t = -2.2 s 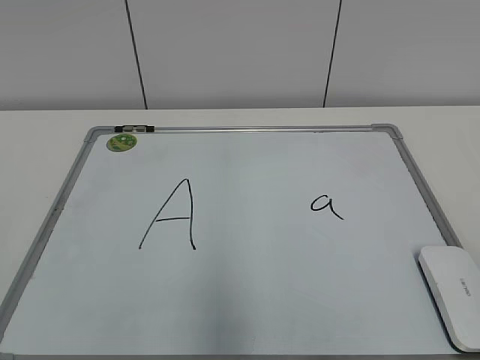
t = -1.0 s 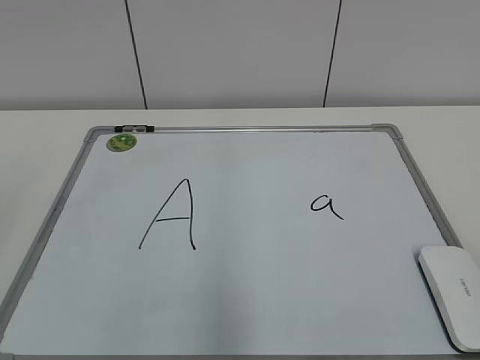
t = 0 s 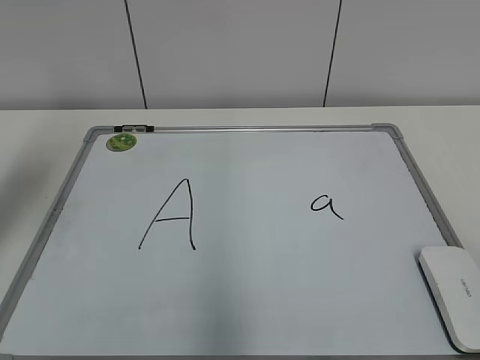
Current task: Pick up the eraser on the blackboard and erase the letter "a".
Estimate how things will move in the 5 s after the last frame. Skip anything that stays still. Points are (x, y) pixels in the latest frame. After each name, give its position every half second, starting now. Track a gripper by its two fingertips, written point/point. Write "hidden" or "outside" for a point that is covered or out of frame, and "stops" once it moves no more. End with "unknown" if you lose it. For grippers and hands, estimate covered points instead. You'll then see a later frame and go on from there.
robot's left gripper: outside/(2, 123) (26, 165)/(45, 165) (48, 189)/(66, 190) (60, 201)/(77, 202) (67, 203)/(78, 204) (72, 203)/(75, 203) stops
robot's right gripper: outside outside outside outside outside outside outside outside (456, 288)/outside (449, 288)/outside (436, 290)/outside

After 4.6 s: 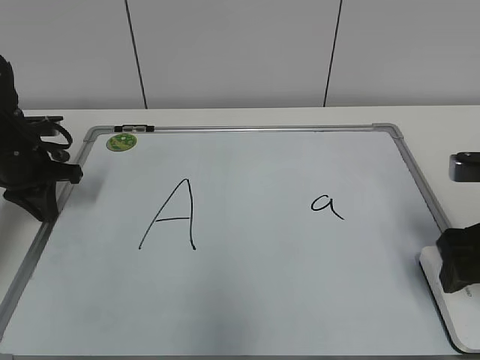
white whiteboard eraser: (455, 298) (455, 298) (454, 295) (433, 261) (413, 227) (392, 195) (359, 196) (340, 201) (299, 201) (309, 145) (360, 161)
robot's right gripper: (449, 288)/outside (435, 291)/outside (437, 298)/outside (437, 297)/(478, 295) (408, 217)/(449, 217) (367, 190)/(402, 191) (336, 200)/(369, 198) (312, 208)/(343, 202) (266, 215)/(297, 209) (282, 137)/(315, 130) (394, 156)/(433, 153)

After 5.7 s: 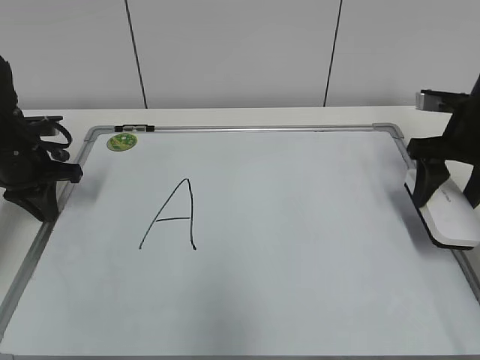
white whiteboard eraser: (443, 209) (440, 216) (433, 207) (428, 216) stops
robot's left gripper: (75, 205)/(78, 205) (75, 205)/(78, 205) (75, 205)/(78, 205) (75, 205)/(78, 205) (75, 204)/(79, 204) (37, 167)/(82, 168) (21, 140)/(60, 141) outside/(11, 101) outside outside outside
robot's right gripper: (421, 204)/(460, 206) (419, 212)/(456, 215) (411, 204)/(447, 207) (407, 215)/(443, 217) (405, 194)/(450, 196) (407, 169)/(453, 171) (417, 141)/(457, 145) (428, 144)/(473, 148) (474, 146)/outside outside outside

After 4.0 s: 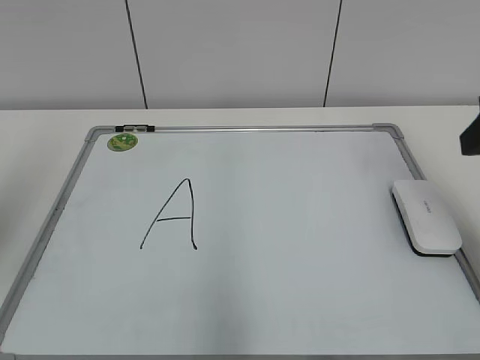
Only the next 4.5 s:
robot's right gripper: (474, 146)/outside outside outside outside stops

